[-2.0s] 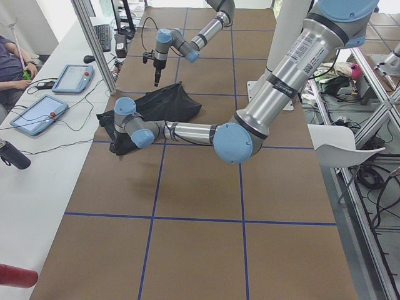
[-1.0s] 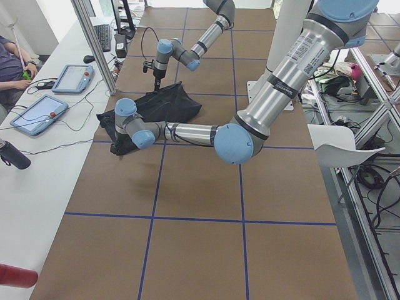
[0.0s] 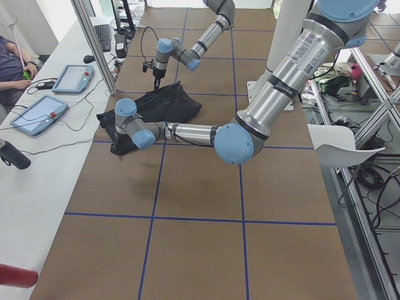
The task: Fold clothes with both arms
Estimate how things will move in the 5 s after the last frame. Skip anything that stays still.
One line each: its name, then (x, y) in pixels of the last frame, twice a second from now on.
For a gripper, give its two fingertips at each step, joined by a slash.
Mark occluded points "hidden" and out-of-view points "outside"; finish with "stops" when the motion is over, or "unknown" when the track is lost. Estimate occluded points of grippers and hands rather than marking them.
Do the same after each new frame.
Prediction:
black garment: (150, 114) (159, 111) (169, 108) (175, 106) (177, 105) (180, 105) stops
robot's right gripper: (155, 92)/(155, 92) (159, 93)/(159, 93) (178, 88)/(178, 88) (197, 83)/(197, 82) (200, 81)/(200, 81) (196, 79)/(196, 76) (197, 82)/(197, 74) (204, 88)/(201, 78) (212, 90)/(207, 80) stops

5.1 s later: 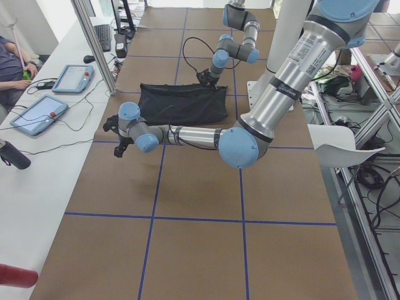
robot's right gripper: (210, 91)/(206, 83) (210, 93)/(206, 85) (209, 91)/(205, 86) (208, 91)/(205, 86) (206, 90)/(203, 85) (192, 91)/(189, 86) (186, 94)/(184, 89) (186, 92)/(184, 88) (185, 90)/(185, 90) (187, 92)/(185, 88) (187, 93)/(185, 88)

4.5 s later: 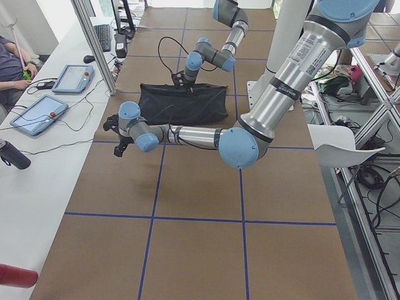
robot's right gripper: (187, 92)/(185, 88) (187, 93)/(185, 88) (185, 89)/(185, 89) (188, 84)/(188, 84) (189, 85)/(187, 79) (194, 90)/(189, 79) (197, 93)/(192, 82) (197, 90)/(192, 79) (196, 86)/(190, 75) (199, 79)/(194, 68) (201, 78)/(195, 67)

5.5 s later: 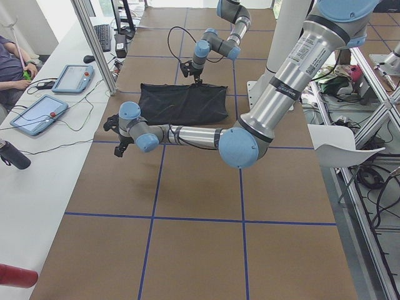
robot's left gripper: (121, 155)/(132, 143) (121, 155)/(131, 143) (121, 155)/(131, 143) (121, 155)/(131, 143) (124, 148)/(133, 136) (155, 135)/(161, 121) (191, 122)/(193, 107) (213, 121)/(212, 107) (224, 124)/(222, 110) (224, 120)/(223, 114) (223, 117)/(223, 117)
robot's right gripper: (196, 86)/(191, 75) (194, 86)/(189, 76) (193, 81)/(188, 71) (195, 74)/(190, 64) (195, 75)/(190, 64) (199, 80)/(197, 70) (209, 74)/(210, 67) (213, 73)/(216, 68) (215, 73)/(217, 69) (216, 74)/(218, 70) (219, 77)/(221, 73)

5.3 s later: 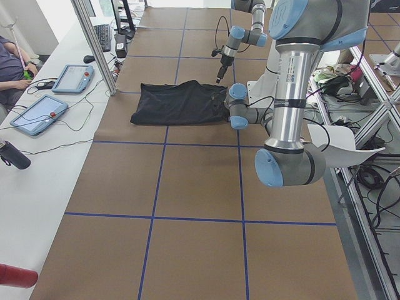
black garment: (181, 104) (181, 104) (181, 104) (181, 104) (181, 104) (181, 104) (181, 104) (182, 103) (189, 100) (196, 98) (192, 99)
robot's left gripper: (223, 117)/(223, 117) (223, 117)/(223, 116) (223, 116)/(223, 116) (223, 116)/(223, 116) (223, 116)/(223, 116) (223, 115)/(223, 115) (223, 115)/(223, 115) (224, 113)/(224, 113) (227, 106)/(227, 105) (235, 94)/(235, 93) (229, 86)/(229, 85)
robot's right gripper: (217, 82)/(220, 78) (212, 85)/(216, 81) (210, 84)/(215, 81) (211, 86)/(217, 82) (212, 88)/(217, 84) (213, 88)/(215, 87) (214, 88)/(215, 88) (213, 87)/(213, 87) (215, 83)/(215, 83) (228, 72)/(228, 72) (222, 64)/(222, 64)

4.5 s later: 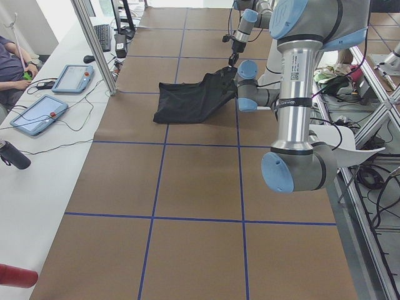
black garment: (196, 98) (192, 99) (188, 101) (184, 102) (182, 102) (180, 103) stops
robot's left gripper: (235, 93)/(235, 93) (228, 85)/(228, 85) (208, 86)/(208, 86) (188, 96)/(188, 95) (172, 104)/(172, 103) (164, 108)/(164, 107) (159, 109)/(160, 101) (155, 112)/(161, 99) (155, 114)/(161, 102) stops
robot's right gripper: (228, 71)/(228, 71) (222, 64)/(222, 64) (201, 69)/(201, 69) (185, 71)/(185, 70) (172, 75)/(172, 75) (166, 77)/(167, 77) (160, 77)/(162, 76) (161, 75)/(168, 71) (179, 91)/(184, 85) (179, 94)/(180, 92) (169, 97)/(169, 97)

